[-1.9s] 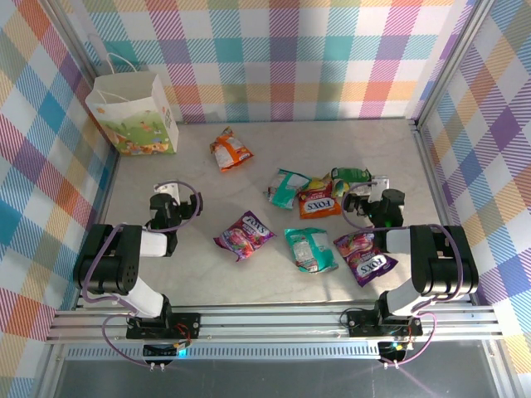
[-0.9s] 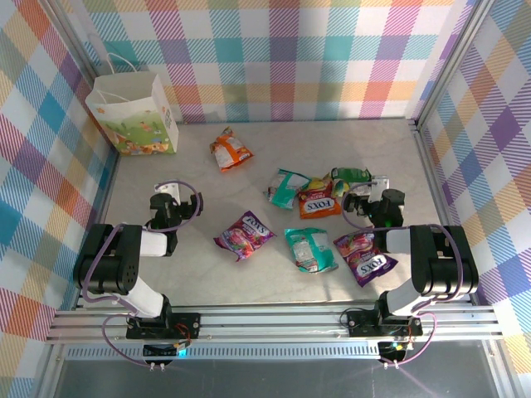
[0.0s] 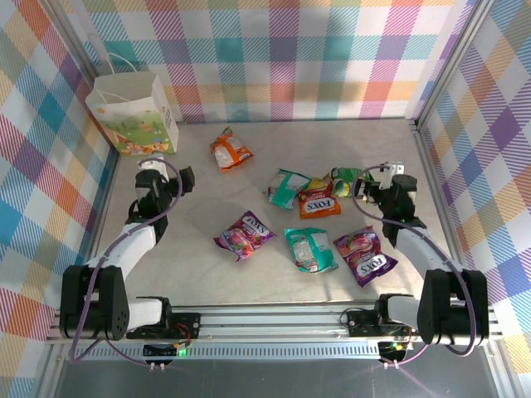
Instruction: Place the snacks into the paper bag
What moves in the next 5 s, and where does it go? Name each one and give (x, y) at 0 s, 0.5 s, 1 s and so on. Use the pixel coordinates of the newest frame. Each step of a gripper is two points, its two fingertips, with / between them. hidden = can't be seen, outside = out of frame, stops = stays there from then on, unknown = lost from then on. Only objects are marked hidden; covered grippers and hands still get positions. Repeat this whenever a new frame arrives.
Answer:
printed paper bag: (134, 114) (134, 114) (134, 114) (134, 114) (134, 114) (135, 114) (135, 114) (138, 116) (144, 134) (154, 159) (156, 169)
robot's left gripper: (156, 174)/(186, 169) (142, 136)/(171, 130) (129, 113)/(157, 103) (99, 105)/(124, 91) (107, 103)/(127, 88) (105, 89)/(120, 77) (117, 83)/(117, 83) (122, 89)/(122, 89) (124, 109)/(124, 109) (126, 125)/(126, 125) (126, 153)/(127, 153)
robot's right gripper: (360, 179)/(389, 180) (364, 164)/(394, 167) (366, 162)/(396, 167) (366, 163)/(396, 167) (360, 164)/(391, 167) (355, 164)/(386, 166) (352, 163)/(383, 164) (348, 163)/(380, 163) (349, 163)/(381, 163) (342, 168)/(373, 166) (322, 174)/(352, 169)

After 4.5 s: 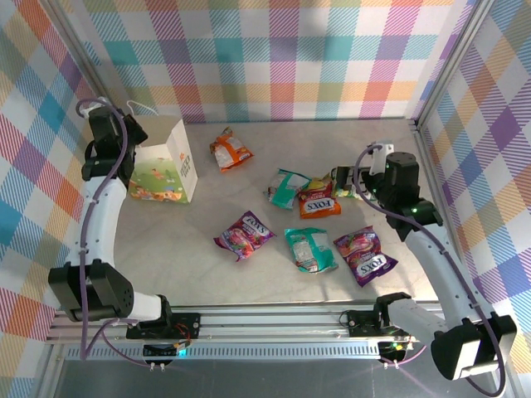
printed paper bag: (154, 159) (156, 169) (158, 177) (158, 177) (160, 174) (167, 171) (176, 170) (193, 177) (198, 181) stops
robot's left gripper: (126, 126)/(126, 126) (126, 154)/(127, 153) (121, 172)/(135, 162) (126, 178)/(139, 165) (144, 175)/(153, 164) (146, 174)/(149, 170) (149, 166)/(149, 166) (168, 168)/(168, 168) (172, 168)/(173, 167) (167, 173)/(174, 172) (158, 179)/(177, 175)
robot's right gripper: (341, 168)/(372, 166) (322, 174)/(352, 169) (321, 175)/(350, 171) (320, 173)/(349, 169) (320, 172)/(349, 169) (319, 173)/(348, 170) (319, 174)/(348, 170) (317, 174)/(345, 170) (314, 175)/(343, 171) (309, 177)/(337, 173) (306, 178)/(334, 173)

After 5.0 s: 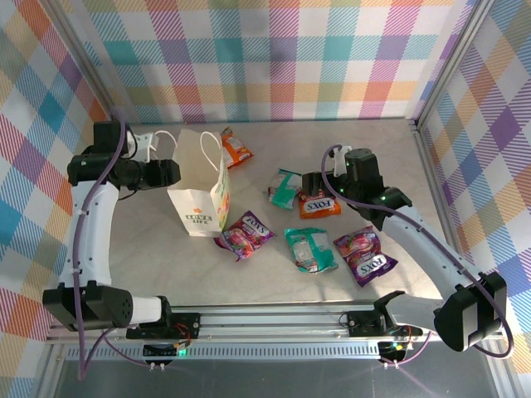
orange and white snack packet: (230, 151) (230, 151) (230, 151) (230, 151) (230, 151) (230, 151) (230, 151) (229, 150) (227, 152) (231, 155) (246, 167)
robot's left gripper: (158, 178)/(177, 175) (148, 173)/(170, 168) (141, 165)/(163, 159) (140, 170)/(162, 162) (137, 167)/(159, 159) (140, 167)/(161, 158) (140, 165)/(160, 156) (140, 165)/(160, 156) (139, 168)/(160, 158) (136, 169)/(157, 159) (133, 171)/(154, 161)
robot's right gripper: (306, 178)/(334, 173) (302, 176)/(330, 171) (279, 169)/(306, 164) (256, 161)/(281, 157) (242, 157)/(266, 155) (236, 159)/(259, 158) (234, 156)/(254, 158) (236, 154)/(248, 159) (239, 156)/(244, 159) (247, 159)/(249, 159) (263, 167)/(264, 168)

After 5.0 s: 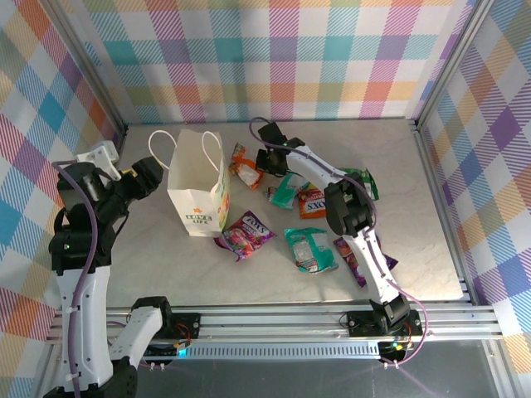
orange and white snack packet: (246, 167) (254, 172) (254, 173) (254, 174) (254, 174) (256, 174) (260, 172) (262, 175) (260, 193) (259, 211) (257, 218)
robot's left gripper: (133, 171)/(154, 161) (132, 174)/(152, 162) (132, 176)/(152, 165) (131, 177)/(152, 165) (132, 177)/(152, 164) (135, 176)/(154, 163) (136, 175)/(155, 162) (142, 179)/(160, 166) (149, 170)/(163, 161) (153, 161)/(162, 155) (155, 164)/(163, 158)
robot's right gripper: (263, 168)/(264, 168) (264, 169)/(276, 171) (251, 174)/(269, 175) (241, 181)/(262, 173) (245, 182)/(265, 170) (251, 178)/(261, 173) (262, 181)/(269, 178) (261, 172)/(268, 170) (265, 155)/(273, 153) (270, 144)/(278, 141) (270, 162)/(287, 157)

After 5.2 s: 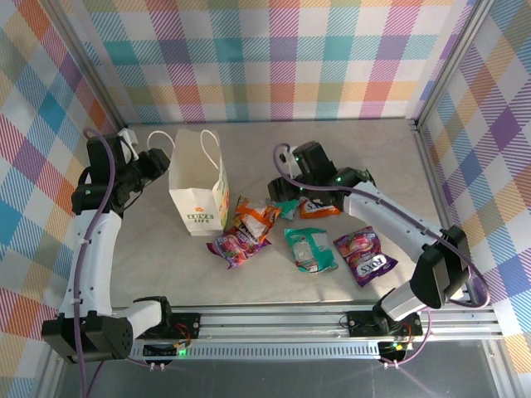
orange and white snack packet: (256, 220) (254, 219) (253, 219) (252, 214) (251, 206) (251, 197) (250, 181) (250, 166) (230, 161) (201, 158) (187, 154)
robot's right gripper: (272, 189)/(290, 183) (254, 221)/(272, 208) (246, 230)/(263, 214) (255, 219)/(262, 214) (259, 216)/(262, 214) (260, 203)/(264, 200) (270, 187)/(273, 184) (264, 174)/(267, 171) (242, 171)/(245, 168) (206, 165)/(209, 162) (189, 164)/(192, 162)

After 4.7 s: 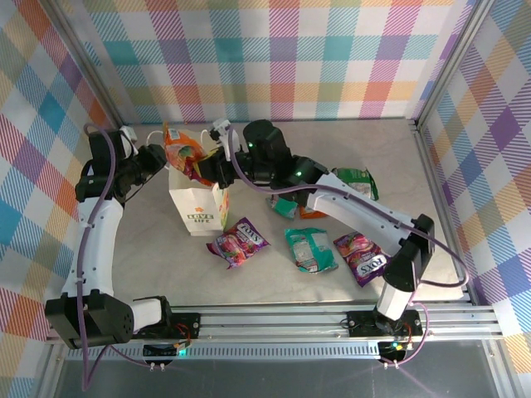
robot's left gripper: (158, 160)/(164, 154) (159, 163)/(164, 158) (159, 163)/(164, 159) (158, 163)/(163, 158) (158, 163)/(162, 158) (157, 163)/(161, 158) (157, 163)/(161, 159) (158, 165)/(162, 161) (158, 166)/(162, 162) (160, 168)/(166, 163) (160, 171)/(166, 167)
robot's right gripper: (196, 164)/(199, 162) (185, 161)/(188, 159) (190, 156)/(193, 155) (192, 153)/(195, 152) (187, 161)/(190, 161) (183, 166)/(186, 166) (195, 162)/(199, 162) (199, 163)/(206, 163) (195, 166)/(208, 165) (211, 172)/(228, 165) (240, 203)/(262, 193)

